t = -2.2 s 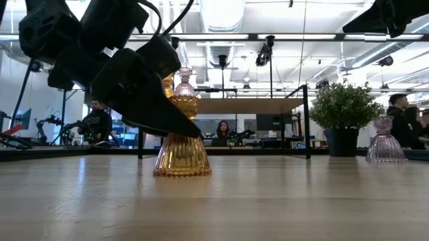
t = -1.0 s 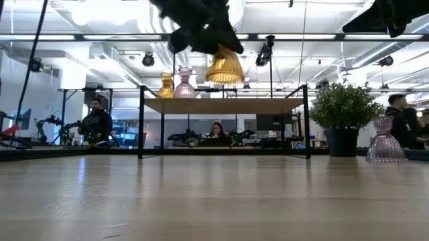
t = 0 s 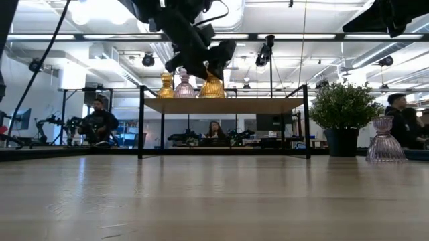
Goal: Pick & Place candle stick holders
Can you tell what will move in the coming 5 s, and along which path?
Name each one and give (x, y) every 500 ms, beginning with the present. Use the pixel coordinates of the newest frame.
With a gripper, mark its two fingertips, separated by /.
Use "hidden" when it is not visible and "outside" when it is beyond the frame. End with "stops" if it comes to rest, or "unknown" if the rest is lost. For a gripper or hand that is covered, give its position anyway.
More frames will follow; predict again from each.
robot's left gripper: (213, 79)/(221, 78) (211, 82)/(219, 81) (211, 82)/(219, 82) (208, 83)/(221, 82) (207, 82)/(223, 81) (211, 74)/(227, 73) (219, 50)/(234, 47) (254, 38)/(255, 38) (246, 63)/(247, 63) (233, 69)/(233, 69) (223, 73)/(223, 73)

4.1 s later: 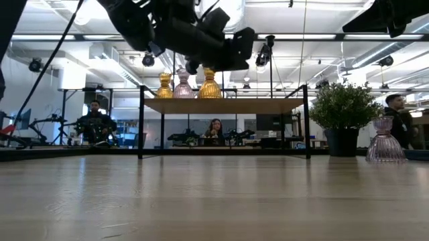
robot's left gripper: (246, 65)/(246, 65) (230, 71)/(230, 71) (222, 73)/(222, 73) (218, 75)/(218, 75) (219, 75)/(219, 75) (241, 37)/(241, 37) (245, 3)/(245, 3) outside (147, 40)/(146, 40) (137, 54)/(137, 53) (137, 56)/(137, 55)
robot's right gripper: (343, 30)/(343, 30) (343, 30)/(343, 30) (343, 30)/(343, 30) (343, 30)/(343, 30) (343, 30)/(343, 30) (343, 30)/(343, 30) (343, 30)/(343, 30) (341, 14)/(341, 14) outside (377, 59)/(377, 59) (404, 99)/(404, 99)

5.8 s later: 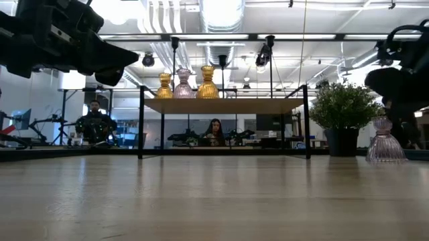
pink ribbed glass candlestick holder: (385, 141) (385, 141) (385, 141) (384, 141) (381, 141) (379, 141) (373, 141) (368, 141) stops
robot's right gripper: (392, 120)/(392, 120) (383, 120)/(384, 120) (377, 124)/(391, 120) (374, 131)/(396, 123) (369, 136)/(391, 126) (363, 143)/(389, 135) (359, 147)/(385, 140) (360, 141)/(373, 138) (370, 143)/(371, 142) (375, 146)/(375, 146) (357, 140)/(374, 134)

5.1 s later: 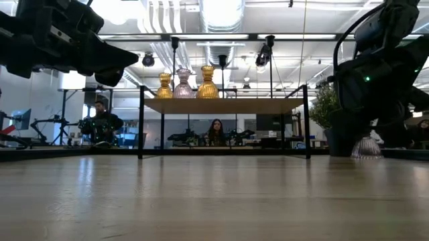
robot's right gripper: (356, 141)/(377, 133) (360, 133)/(390, 126) (349, 136)/(376, 130) (350, 136)/(373, 131) (359, 135)/(369, 133) (362, 136)/(365, 135) (354, 148)/(370, 143) (348, 112)/(360, 107) (357, 84)/(353, 80) (367, 103)/(362, 97) (363, 117)/(359, 111)

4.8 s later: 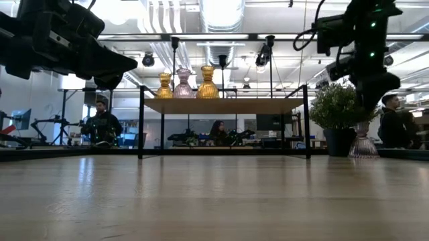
pink ribbed glass candlestick holder: (363, 141) (363, 141) (363, 141) (364, 141) (369, 141) (373, 141) (370, 138) (367, 136) (352, 91) (303, 61) (255, 64)
robot's right gripper: (367, 114)/(362, 107) (369, 123)/(363, 117) (371, 130)/(365, 123) (370, 134)/(365, 129) (373, 133)/(369, 131) (377, 128)/(372, 128) (377, 126)/(373, 126) (373, 125)/(372, 126) (364, 87)/(364, 87) (309, 27)/(309, 27) (257, 49)/(256, 49)

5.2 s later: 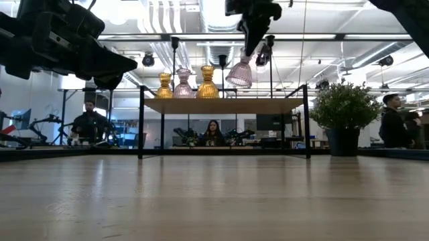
pink ribbed glass candlestick holder: (242, 70) (243, 70) (241, 78) (241, 81) stops
robot's right gripper: (249, 55)/(249, 55) (250, 58)/(250, 58) (248, 65)/(247, 65) (247, 69)/(247, 69) (246, 70)/(245, 70) (245, 71)/(244, 71) (245, 71)/(244, 71) (245, 71)/(243, 71) (241, 70)/(240, 70) stops

